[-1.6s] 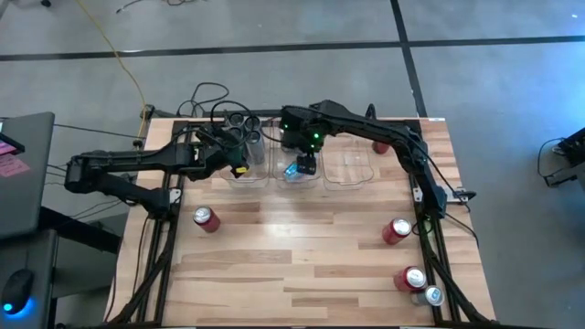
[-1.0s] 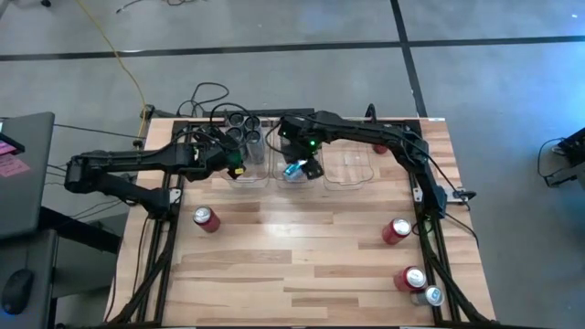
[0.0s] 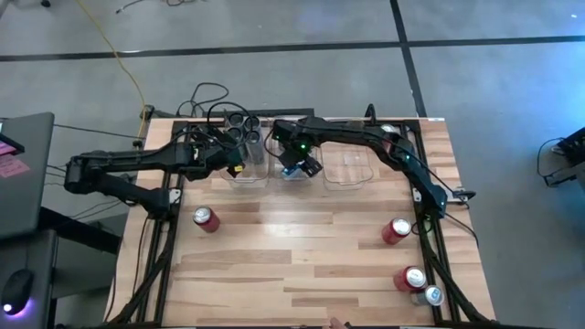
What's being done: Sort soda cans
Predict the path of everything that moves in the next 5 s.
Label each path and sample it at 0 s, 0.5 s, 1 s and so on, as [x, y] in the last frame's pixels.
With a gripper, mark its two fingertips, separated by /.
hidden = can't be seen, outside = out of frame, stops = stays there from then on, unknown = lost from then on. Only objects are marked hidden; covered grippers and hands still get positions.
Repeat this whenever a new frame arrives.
robot's left gripper: [221, 131]/[237, 147] [221, 131]/[237, 147] [221, 131]/[237, 147] [221, 131]/[237, 147] [221, 132]/[237, 148] [223, 135]/[238, 151] [226, 139]/[239, 156] [219, 141]/[232, 158] [221, 141]/[233, 159] [240, 155]/[245, 176] [235, 154]/[240, 175]
robot's right gripper: [303, 172]/[294, 161] [304, 180]/[294, 171] [302, 182]/[294, 174] [300, 183]/[294, 176] [297, 175]/[292, 168] [307, 163]/[304, 157] [304, 157]/[303, 152] [303, 195]/[303, 194] [318, 185]/[318, 185] [309, 191]/[310, 190] [298, 199]/[300, 184]

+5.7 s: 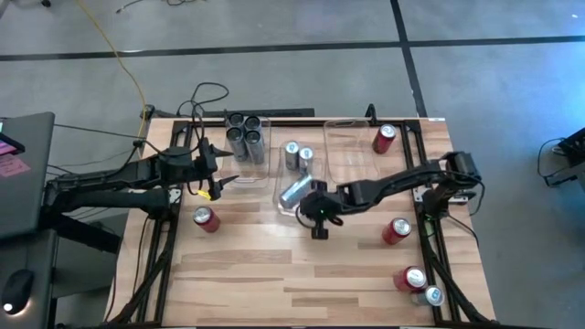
silver and blue slim can: [296, 191] [308, 226] [310, 229] [309, 229] [308, 230] hidden hidden hidden [301, 230] stops
silver and blue slim can: [292, 155] [294, 186] stops
silver and blue slim can: [306, 162] [309, 190] stops
clear plastic tray: [300, 177] [306, 209] stops
robot's left gripper: [234, 154]/[239, 175] [234, 154]/[239, 175] [235, 153]/[239, 174] [232, 146]/[239, 167] [232, 146]/[239, 167] [232, 147]/[239, 167] [232, 147]/[239, 167] [232, 147]/[239, 167] [232, 146]/[239, 166] [237, 143]/[244, 165] [240, 151]/[244, 175]
robot's right gripper: [302, 214]/[302, 213] [316, 250]/[314, 245] [329, 265]/[324, 250] [319, 233]/[313, 220] [320, 236]/[310, 226] [320, 234]/[308, 223] [316, 231]/[305, 219] [317, 232]/[306, 221] [310, 236]/[301, 223] stops

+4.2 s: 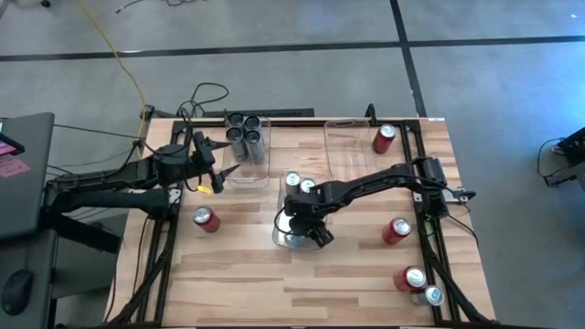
silver and blue slim can: [301, 230] [299, 229] [297, 228] [296, 227] hidden hidden hidden [329, 274] [328, 276] [328, 278] [323, 275]
robot's left gripper: [232, 144]/[240, 164] [240, 149]/[244, 172] [240, 151]/[244, 175] [244, 163]/[244, 186] [245, 170]/[242, 194] [243, 167]/[242, 192] [243, 166]/[242, 191] [243, 165]/[242, 191] [243, 166]/[242, 192] [251, 194]/[245, 217] [283, 246]/[274, 266]
robot's right gripper: [309, 237]/[301, 224] [307, 236]/[302, 226] [303, 234]/[297, 223] [303, 224]/[297, 213] [326, 226]/[321, 214] [339, 246]/[338, 232] [344, 257]/[347, 243] [333, 274]/[332, 261] [324, 265]/[323, 251] [325, 280]/[324, 258] [336, 290]/[340, 269]

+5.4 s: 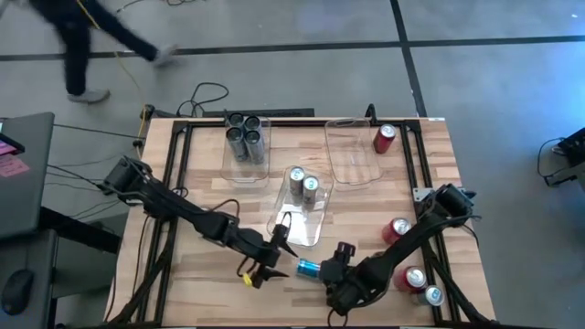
silver and blue slim can: [314, 270] [315, 264] [317, 260] [324, 259] [325, 259] [320, 254] [319, 249] [319, 250] [317, 262] [313, 266] [311, 263]
silver and blue slim can: [296, 182] [297, 181] [298, 179] [298, 176] [298, 173] [298, 169] stops
silver and blue slim can: [310, 191] [311, 190] [311, 188] [311, 184] [311, 181] [311, 176] stops
clear plastic tray: [301, 207] [301, 205] [301, 204] [302, 200] [302, 196] [302, 191] stops
robot's left gripper: [298, 258]/[289, 276] [298, 263]/[288, 283] [311, 264]/[302, 284] [314, 261]/[305, 280] [313, 253]/[306, 273] [309, 257]/[301, 277] [305, 255]/[299, 275] [305, 256]/[299, 275] [308, 256]/[302, 277] [313, 260]/[306, 281] [313, 255]/[310, 270]
robot's right gripper: [324, 283]/[329, 262] [318, 278]/[323, 257] [309, 282]/[314, 260] [325, 279]/[331, 257] [334, 272]/[345, 254] [330, 268]/[339, 250] [322, 265]/[332, 247] [323, 261]/[329, 249] [338, 276]/[340, 261] [326, 274]/[327, 258] [323, 275]/[325, 259]

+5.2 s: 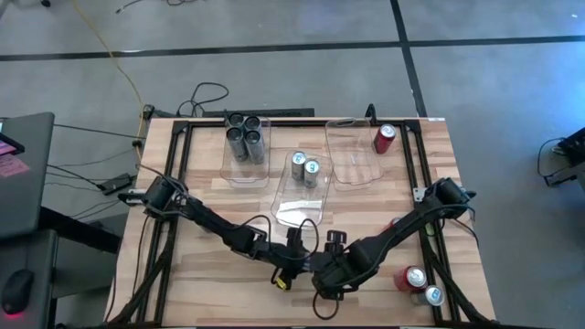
silver and blue slim can: [311, 262] [313, 261] [315, 262] [314, 270] [315, 269] [314, 268] [316, 240] [318, 213] [320, 186] stops
robot's left gripper: [313, 255]/[311, 269] [314, 256]/[311, 270] [315, 257]/[312, 272] [314, 263]/[310, 277] [316, 263]/[313, 278] [316, 263]/[313, 278] [313, 260]/[310, 276] [290, 227]/[288, 247] [267, 208]/[270, 227] [270, 208]/[273, 226] [277, 214]/[279, 232]
robot's right gripper: [323, 276]/[324, 258] [326, 277]/[329, 252] [323, 279]/[329, 256] [326, 278]/[333, 252] [322, 283]/[329, 258] [317, 279]/[322, 259] [322, 274]/[326, 258] [330, 251]/[333, 234] [319, 197]/[323, 182] [313, 193]/[314, 180] [322, 191]/[323, 178]

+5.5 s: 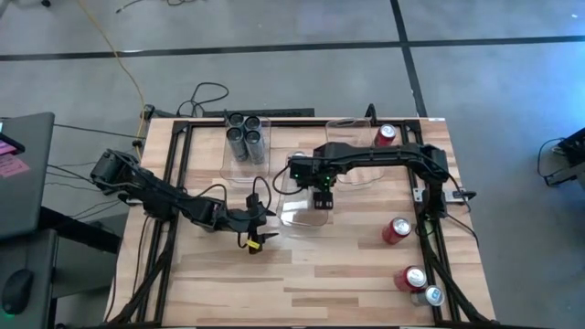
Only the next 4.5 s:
robot's left gripper: [278, 216]/[279, 234] [269, 213]/[269, 232] [257, 211]/[259, 231] [256, 212]/[258, 233] [257, 210]/[259, 231] [258, 203]/[260, 223] stops
robot's right gripper: [321, 196]/[321, 178] [329, 198]/[331, 176] [359, 192]/[370, 171] [397, 244]/[406, 221] [422, 291]/[437, 269] [421, 309]/[439, 290] [423, 306]/[440, 285] stops

